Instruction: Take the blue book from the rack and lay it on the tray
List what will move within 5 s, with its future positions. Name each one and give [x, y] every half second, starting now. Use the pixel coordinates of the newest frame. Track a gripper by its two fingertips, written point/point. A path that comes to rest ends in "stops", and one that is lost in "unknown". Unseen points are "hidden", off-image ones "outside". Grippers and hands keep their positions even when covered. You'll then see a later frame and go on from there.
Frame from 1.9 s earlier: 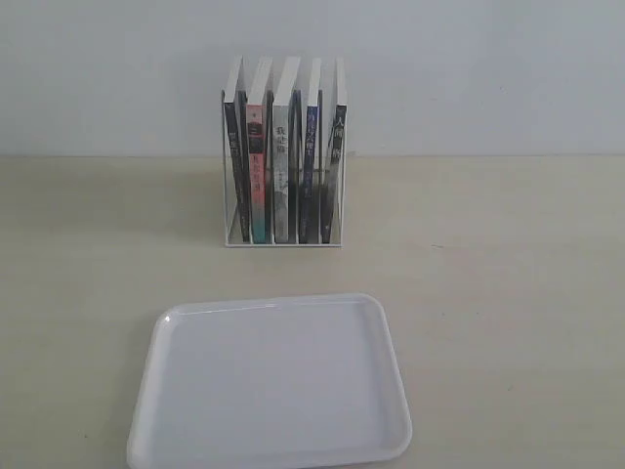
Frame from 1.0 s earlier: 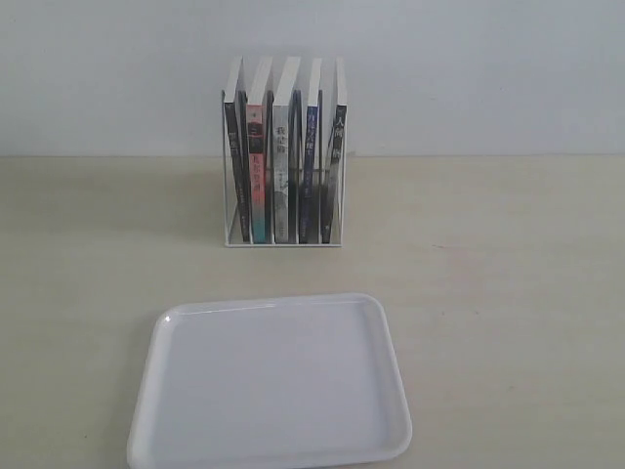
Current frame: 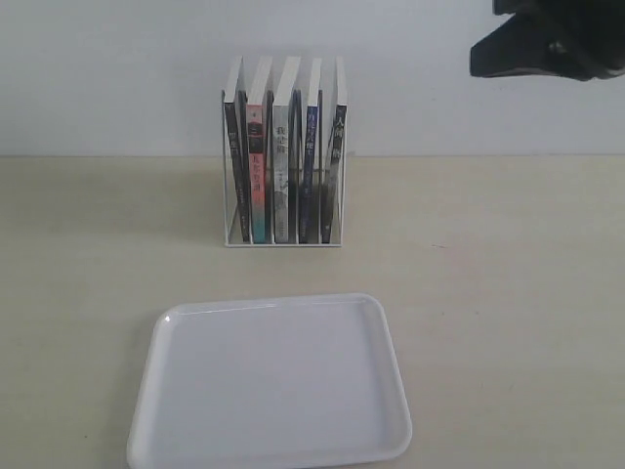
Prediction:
robot's right gripper: [470, 58]/[470, 58] [390, 48]/[401, 49] [341, 64]/[373, 68] [318, 85]/[349, 88] [319, 77]/[351, 78] [318, 80]/[350, 81] [319, 81]/[351, 82] [319, 85]/[351, 87] [319, 97]/[351, 98] [332, 105]/[341, 106] [326, 97]/[335, 98]

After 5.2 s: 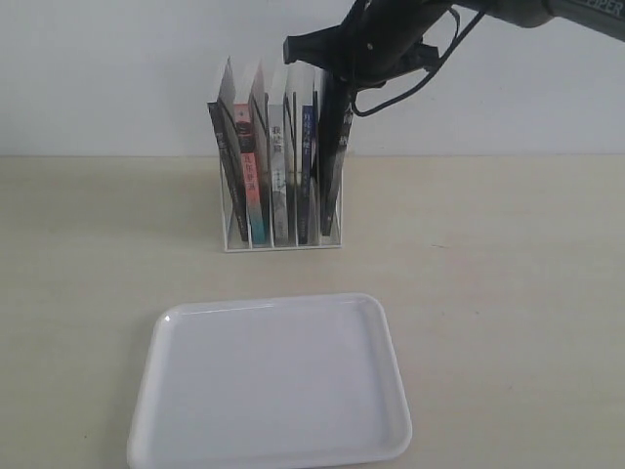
black book with white title: [335, 143] [336, 128] [335, 133] [333, 138] [336, 154] stops
robot's right gripper: [327, 90]/[336, 91] [331, 69]/[341, 70] [327, 71]/[336, 71] [325, 80]/[334, 80] [314, 92]/[342, 93] [321, 41]/[353, 44] [284, 55]/[318, 55] [230, 93]/[267, 88] [208, 193]/[242, 184] [182, 112]/[219, 105] [159, 38]/[199, 35]

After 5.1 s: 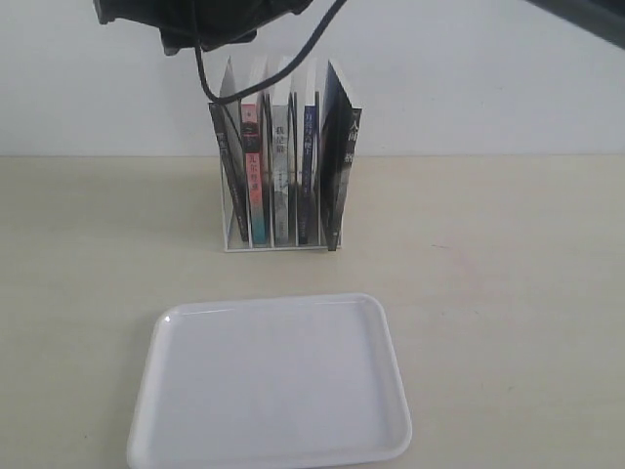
pink and teal book: [256, 151] [256, 151] [256, 151] [256, 151] [261, 151] [262, 151] [263, 147] [264, 143] [264, 140] [263, 143] [263, 152]
robot's right gripper: [157, 47]/[196, 45] [205, 47]/[241, 44] [220, 73]/[253, 71] [227, 101]/[258, 97] [238, 100]/[254, 98] [240, 101]/[257, 99] [244, 83]/[261, 82] [247, 71]/[264, 70] [247, 63]/[265, 62] [245, 74]/[262, 73] [244, 91]/[268, 89]

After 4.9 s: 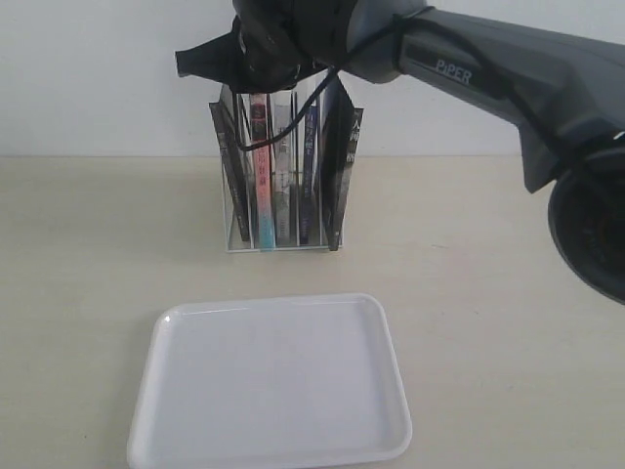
pink and teal book: [263, 149] [267, 167] stops
robot's right gripper: [239, 82]/[263, 81] [249, 98]/[273, 95] [257, 36]/[285, 32] [301, 44]/[327, 41] [286, 70]/[311, 67] [289, 75]/[313, 73] [286, 77]/[311, 76] [289, 80]/[313, 78] [293, 80]/[317, 78] [297, 95]/[320, 93] [303, 95]/[313, 94]

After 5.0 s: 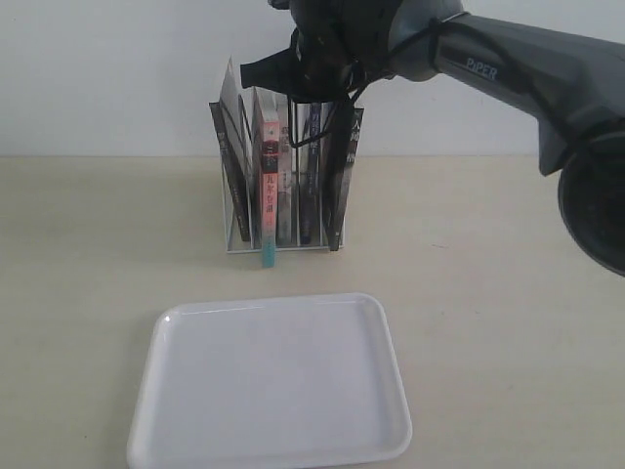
blue book: [311, 149] [310, 142] [306, 115] [306, 92] [307, 76] [305, 73] [327, 127] [377, 222] [357, 275] [351, 299] [348, 318]
robot's right gripper: [303, 95]/[313, 94] [302, 95]/[312, 95] [304, 50]/[315, 49] [284, 2]/outside outside outside outside [342, 147]/[361, 139] [312, 176]/[329, 169] [310, 213]/[326, 207] [308, 241]/[323, 235]

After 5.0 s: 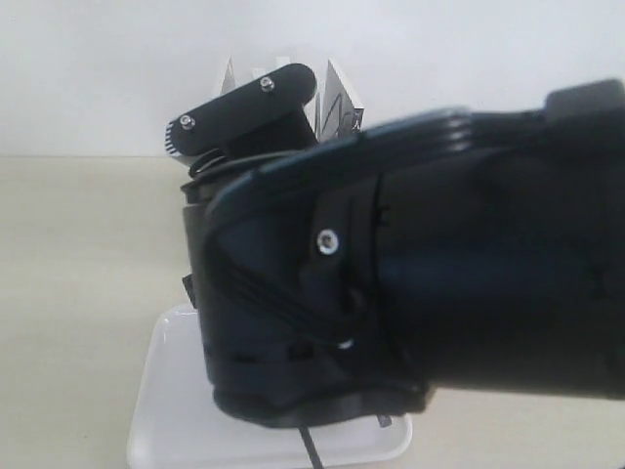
blue book: [348, 318] [339, 318] [330, 318] [296, 335] [274, 354] [259, 370] stops
robot's right gripper: [308, 241]/[323, 235] [286, 249]/[301, 242] [307, 230]/[322, 224] [294, 245]/[308, 238] [258, 262]/[272, 254] [201, 282]/[244, 260] [190, 247]/[237, 226] [288, 182]/[328, 159] [426, 172]/[426, 171] [465, 237]/[465, 237] [502, 193]/[503, 193]

